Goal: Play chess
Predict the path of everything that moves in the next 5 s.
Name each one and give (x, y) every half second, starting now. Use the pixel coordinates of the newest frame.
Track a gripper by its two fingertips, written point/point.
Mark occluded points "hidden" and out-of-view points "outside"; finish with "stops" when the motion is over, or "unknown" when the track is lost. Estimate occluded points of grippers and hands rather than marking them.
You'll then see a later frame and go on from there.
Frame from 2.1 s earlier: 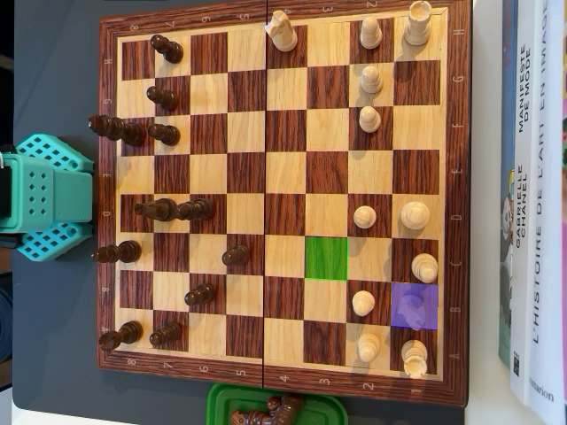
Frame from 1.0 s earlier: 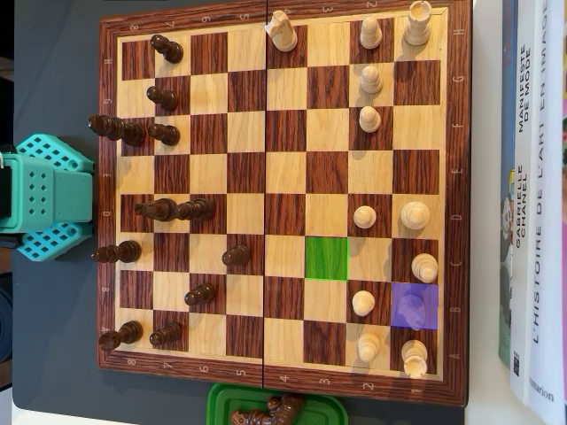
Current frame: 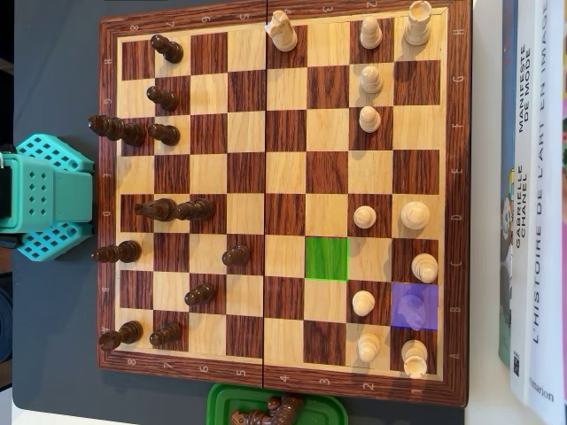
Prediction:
gripper: outside outside outside outside outside (181, 181)/(175, 216) (136, 183)/(131, 216) (199, 236)/(195, 267) (342, 276)/(339, 304) (395, 307)/(392, 334) (409, 309)/(406, 334)

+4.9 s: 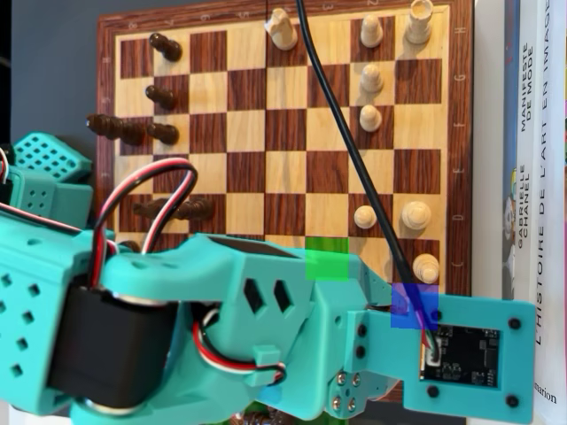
gripper: (410, 311)/(407, 336) (425, 312)/(422, 337) (421, 304)/(418, 327) (434, 299)/(432, 322) (436, 299)/(433, 323) (430, 297)/(428, 320) (421, 296)/(418, 318) (421, 296)/(418, 318) (420, 296)/(419, 300) (414, 301)/(413, 303) (413, 301)/(413, 302)

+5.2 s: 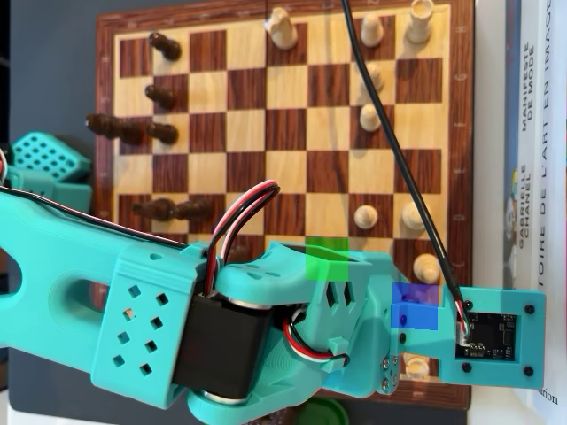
white chess knight: (412, 311) (420, 323) (395, 323) (369, 313) hidden hidden hidden hidden hidden hidden hidden
gripper: (413, 301)/(413, 301) (416, 314)/(416, 314) (395, 314)/(395, 314) (361, 298)/(361, 298) (302, 253)/(302, 253) (287, 218)/(287, 218) (285, 238)/(285, 238) (305, 246)/(305, 246) (310, 249)/(310, 249) stops

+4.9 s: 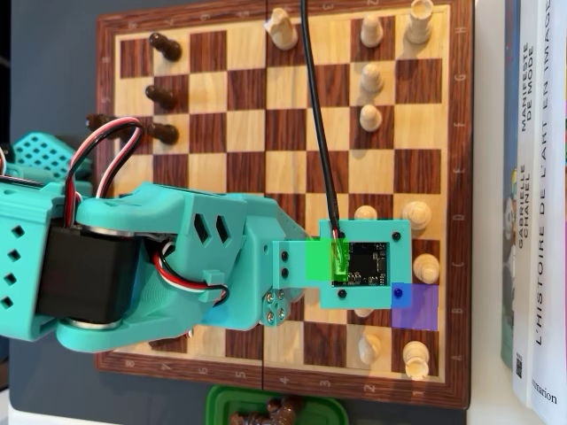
gripper: (310, 249)/(310, 249) (310, 249)/(310, 249) (310, 249)/(310, 250) (314, 250)/(314, 256) (315, 250)/(314, 262) (302, 253)/(301, 267) (249, 242)/(247, 262) (126, 216)/(122, 243) outside outside outside

